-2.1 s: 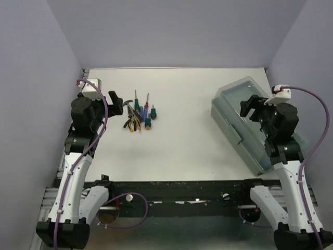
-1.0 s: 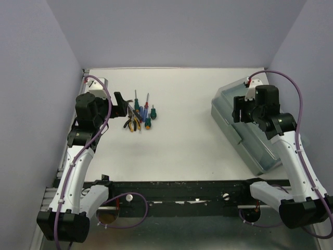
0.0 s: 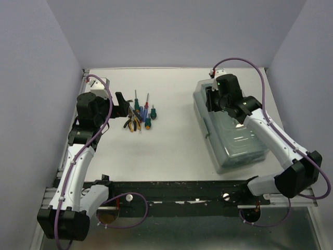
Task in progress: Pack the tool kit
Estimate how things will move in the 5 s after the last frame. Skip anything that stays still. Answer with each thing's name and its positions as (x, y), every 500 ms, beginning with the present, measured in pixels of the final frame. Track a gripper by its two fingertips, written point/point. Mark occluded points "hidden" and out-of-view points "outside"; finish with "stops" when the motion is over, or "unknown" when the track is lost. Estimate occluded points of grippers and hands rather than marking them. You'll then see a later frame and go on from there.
green toolbox with clear lid: (229, 126) (203, 123) (203, 122) (203, 122) (203, 118) (204, 115) (195, 116) (190, 118) (192, 122) (193, 127) (196, 129)
robot's left gripper: (111, 102)/(129, 103) (113, 103)/(130, 103) (146, 111)/(160, 113) (173, 110)/(184, 110) (182, 105)/(193, 105) (185, 101)/(197, 103) (179, 99)/(192, 101) (170, 103)/(184, 105) (201, 93)/(211, 101) (177, 93)/(192, 99) (170, 109)/(185, 113)
robot's right gripper: (206, 105)/(212, 103) (181, 101)/(197, 96) (213, 106)/(230, 105) (210, 109)/(221, 110) (210, 106)/(220, 107) (212, 102)/(221, 104) (201, 101)/(213, 103) (192, 104)/(206, 105) (197, 118)/(213, 118) (208, 124)/(224, 124) (212, 130)/(227, 130)

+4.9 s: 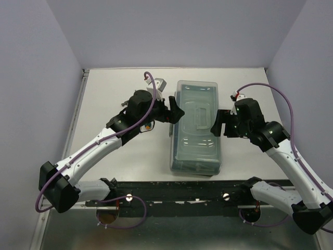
green toolbox with clear lid: (196, 129) (196, 129) (188, 124) (182, 120) (182, 118) (184, 116) (183, 117) (192, 120) (199, 119) (203, 117) (212, 116)
robot's left gripper: (169, 108)/(184, 112) (172, 116)/(187, 119) (172, 112)/(177, 112) (164, 109)/(170, 109) (165, 105)/(171, 106) (169, 102)/(176, 103) (213, 100)/(213, 100) (206, 97)/(213, 101) (161, 93)/(174, 95) (158, 95)/(172, 97) (169, 99)/(181, 101)
robot's right gripper: (212, 129)/(227, 129) (209, 129)/(219, 129) (201, 126)/(208, 126) (195, 121)/(202, 122) (194, 118)/(203, 120) (193, 118)/(205, 121) (196, 118)/(209, 124) (209, 119)/(220, 126) (216, 117)/(223, 122) (226, 115)/(231, 121) (237, 127)/(245, 136)

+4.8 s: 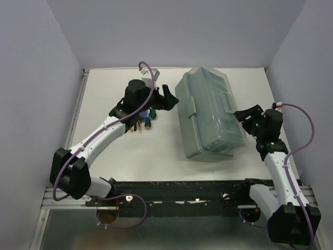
green toolbox with clear lid: (210, 115) (214, 117) (215, 118) (215, 118) (201, 117) (198, 118) stops
robot's left gripper: (165, 97)/(178, 100) (173, 100)/(185, 103) (181, 95)/(194, 100) (191, 106)/(202, 111) (178, 118)/(188, 122) (161, 107)/(178, 110) (191, 102)/(205, 104) (198, 105)/(210, 106) (200, 104)/(210, 103) (204, 105)/(214, 104) (189, 97)/(203, 101)
robot's right gripper: (235, 114)/(241, 121) (240, 137)/(252, 149) (246, 123)/(259, 133) (231, 124)/(240, 130) (219, 122)/(226, 126) (218, 120)/(228, 125) (218, 117)/(228, 122) (215, 114)/(224, 119) (214, 113)/(222, 118) (215, 113)/(223, 118) (218, 116)/(229, 122)

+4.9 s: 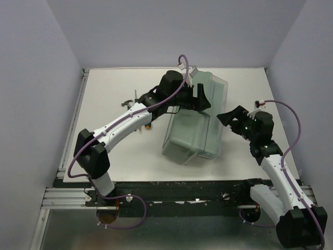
green toolbox with clear lid: (197, 118) (196, 118) (195, 118) (193, 117) (189, 117) (185, 116) (188, 117) (192, 119) (193, 119) (193, 119) (199, 119)
robot's left gripper: (197, 102)/(210, 105) (176, 98)/(191, 103) (174, 108)/(182, 109) (170, 108)/(177, 109) (164, 107)/(170, 107) (163, 105)/(167, 105) (159, 103)/(162, 102) (160, 140)/(163, 139) (149, 133)/(158, 133) (153, 120)/(166, 122) (181, 131)/(192, 135)
robot's right gripper: (219, 116)/(228, 122) (216, 117)/(226, 123) (213, 118)/(219, 123) (210, 117)/(216, 122) (203, 113)/(209, 117) (198, 107)/(206, 111) (191, 100)/(199, 104) (186, 95)/(193, 97) (207, 90)/(219, 92) (202, 106)/(214, 110) (208, 106)/(222, 109)

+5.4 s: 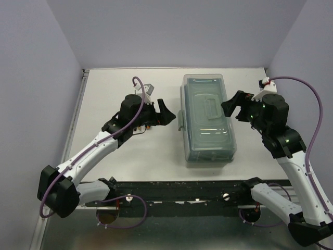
robot's left gripper: (163, 116)/(176, 117) (172, 121)/(182, 119) (175, 124)/(184, 120) (178, 125)/(183, 120) (179, 123)/(183, 118) (180, 124)/(184, 119) (182, 123)/(186, 119) (175, 123)/(182, 120) (162, 116)/(175, 115) (161, 120)/(175, 120) (161, 124)/(174, 123)
robot's right gripper: (223, 103)/(240, 106) (222, 109)/(238, 111) (222, 109)/(238, 112) (221, 109)/(238, 112) (221, 109)/(237, 112) (221, 109)/(237, 112) (220, 111)/(237, 113) (221, 111)/(237, 113) (216, 112)/(234, 111) (193, 113)/(211, 108) (186, 114)/(201, 108)

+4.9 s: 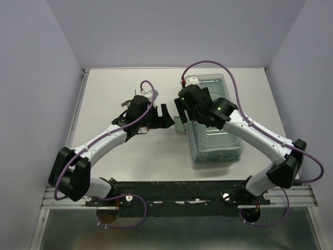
green toolbox with clear lid: (212, 120) (212, 120) (213, 120) (218, 121) stops
robot's left gripper: (161, 122)/(174, 122) (160, 123)/(173, 122) (160, 123)/(173, 122) (161, 121)/(173, 121) (160, 114)/(174, 114) (165, 114)/(178, 114) (165, 115)/(178, 116) (165, 116)/(178, 117) (166, 115)/(179, 115) (172, 112)/(183, 110) (176, 113)/(186, 110)
robot's right gripper: (185, 113)/(203, 107) (188, 114)/(198, 110) (194, 109)/(194, 109) (198, 105)/(201, 104) (199, 114)/(218, 108) (196, 118)/(209, 113) (198, 115)/(204, 113) (200, 115)/(206, 113) (201, 113)/(208, 111) stops

